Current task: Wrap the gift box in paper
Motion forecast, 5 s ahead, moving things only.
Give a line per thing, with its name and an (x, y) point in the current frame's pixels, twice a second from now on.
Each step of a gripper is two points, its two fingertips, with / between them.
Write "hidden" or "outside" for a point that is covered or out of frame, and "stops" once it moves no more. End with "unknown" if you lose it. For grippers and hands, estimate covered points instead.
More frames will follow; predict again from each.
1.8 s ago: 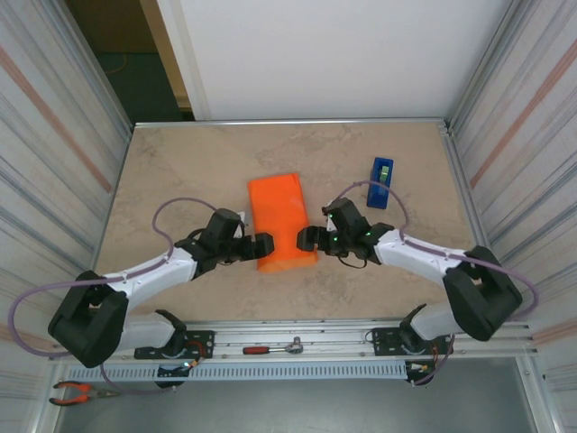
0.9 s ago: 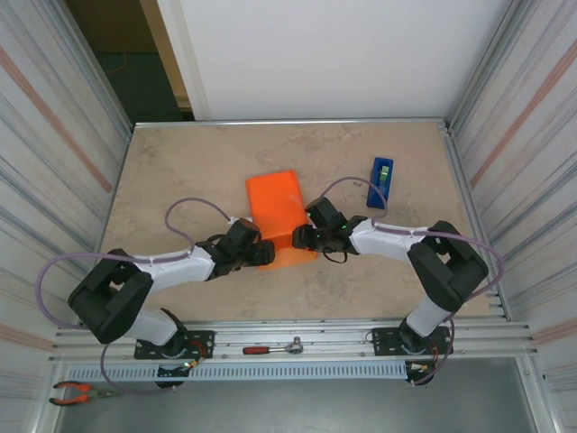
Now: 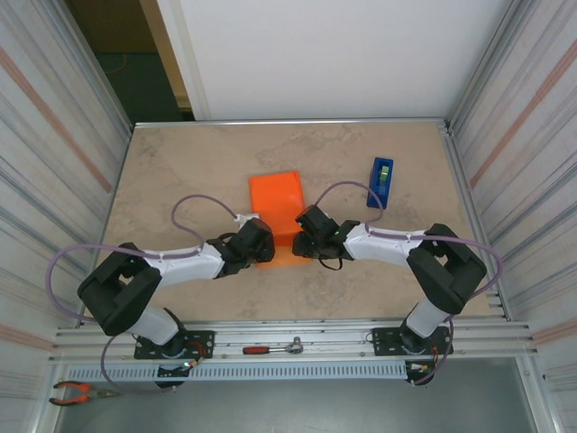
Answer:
robot's left gripper: (257, 246)/(269, 245) (257, 248)/(267, 247) (261, 248)/(264, 248) (261, 248)/(265, 248) (259, 246)/(274, 246) (259, 250)/(264, 250) (264, 252)/(264, 252) (255, 259)/(261, 258) (250, 259)/(263, 257) stops
robot's right gripper: (298, 246)/(310, 247) (308, 251)/(308, 251) (295, 242)/(325, 246) (304, 243)/(327, 245) (306, 246)/(308, 246) (307, 250)/(307, 250) (307, 251)/(307, 251) (305, 252)/(307, 252) (297, 250)/(315, 253) stops

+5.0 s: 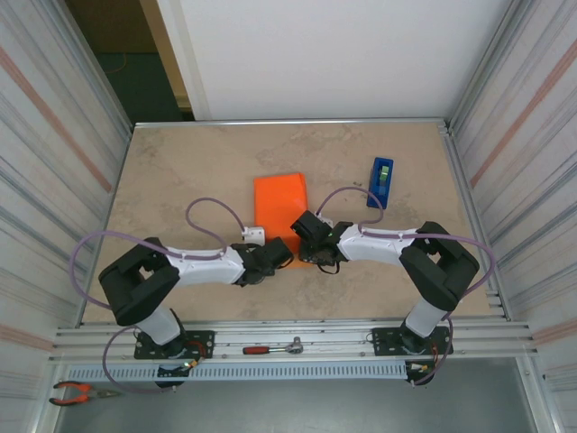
robot's left gripper: (248, 259)/(264, 258) (250, 255)/(270, 254) (251, 253)/(271, 254) (248, 240)/(267, 239) (254, 249)/(266, 248) (254, 251)/(264, 251) (255, 251)/(265, 251) (258, 250)/(264, 250) (262, 252)/(263, 252) (259, 258)/(261, 258) (259, 258)/(264, 259)
robot's right gripper: (306, 253)/(313, 254) (304, 252)/(313, 254) (305, 248)/(315, 250) (305, 244)/(316, 246) (305, 240)/(315, 242) (300, 238)/(318, 242) (306, 239)/(315, 240) (310, 243)/(312, 243) (308, 249)/(308, 249) stops

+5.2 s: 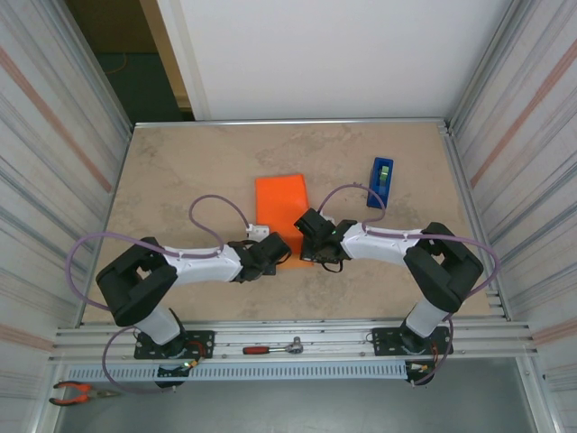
robot's left gripper: (260, 259)/(262, 259) (257, 254)/(270, 255) (259, 231)/(278, 237) (275, 225)/(290, 240) (275, 225)/(285, 243) (274, 224)/(283, 240) (275, 223)/(283, 239) (276, 223)/(285, 241) (279, 214)/(290, 240) (278, 218)/(287, 245) (278, 219)/(287, 246)
robot's right gripper: (312, 252)/(312, 252) (316, 250)/(316, 250) (317, 246)/(335, 249) (340, 242)/(359, 250) (340, 238)/(363, 250) (339, 237)/(359, 251) (339, 240)/(344, 245) (338, 240)/(340, 242) (338, 238)/(344, 244) (335, 237)/(351, 251) (335, 238)/(351, 252)

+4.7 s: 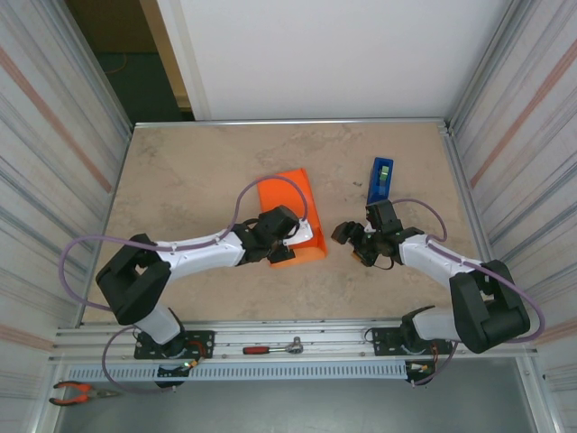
robot's right gripper: (335, 237)/(351, 252) (335, 238)/(352, 253) (331, 240)/(349, 255) (314, 239)/(336, 249) (313, 240)/(335, 251) (317, 241)/(338, 253) (334, 246)/(350, 256) (319, 247)/(333, 253) (326, 251)/(327, 251) (319, 249)/(319, 249) (310, 242)/(310, 242)

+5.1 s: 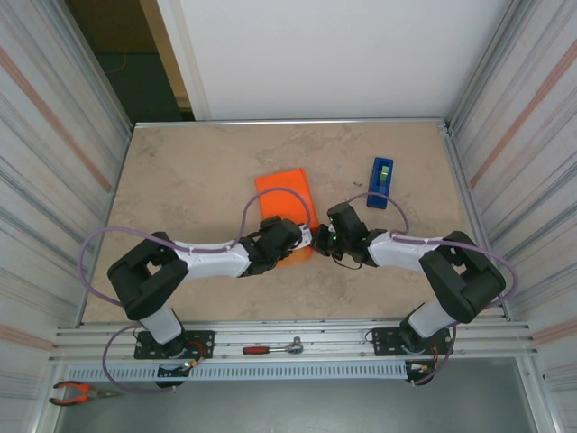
robot's left gripper: (279, 223)/(284, 240) (279, 223)/(284, 240) (280, 224)/(285, 240) (280, 224)/(285, 240) (279, 223)/(287, 239) (274, 222)/(286, 240) (266, 219)/(281, 237) (266, 224)/(280, 242) (266, 221)/(280, 238) (261, 226)/(278, 240) (260, 227)/(276, 240)
robot's right gripper: (308, 242)/(308, 242) (305, 241)/(313, 246) (326, 235)/(334, 242) (325, 241)/(338, 249) (325, 243)/(338, 251) (324, 241)/(338, 250) (318, 234)/(335, 242) (314, 241)/(332, 248) stops

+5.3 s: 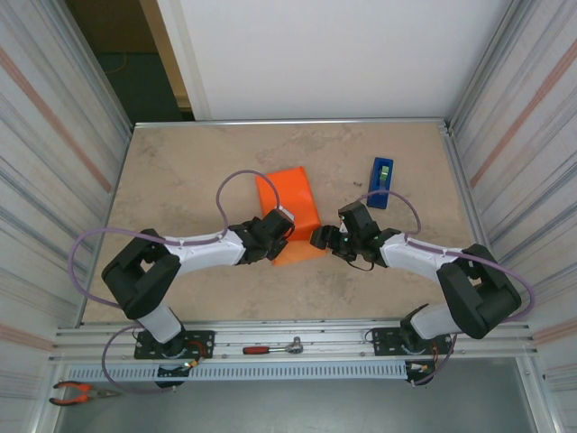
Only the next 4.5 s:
robot's right gripper: (313, 240)/(330, 247) (313, 243)/(330, 250) (317, 247)/(328, 250) (320, 248)/(320, 248) (315, 244)/(315, 244) (307, 241)/(307, 241) (301, 239)/(301, 239) (298, 236)/(305, 239) (324, 244)/(326, 245) (327, 244)/(327, 244)

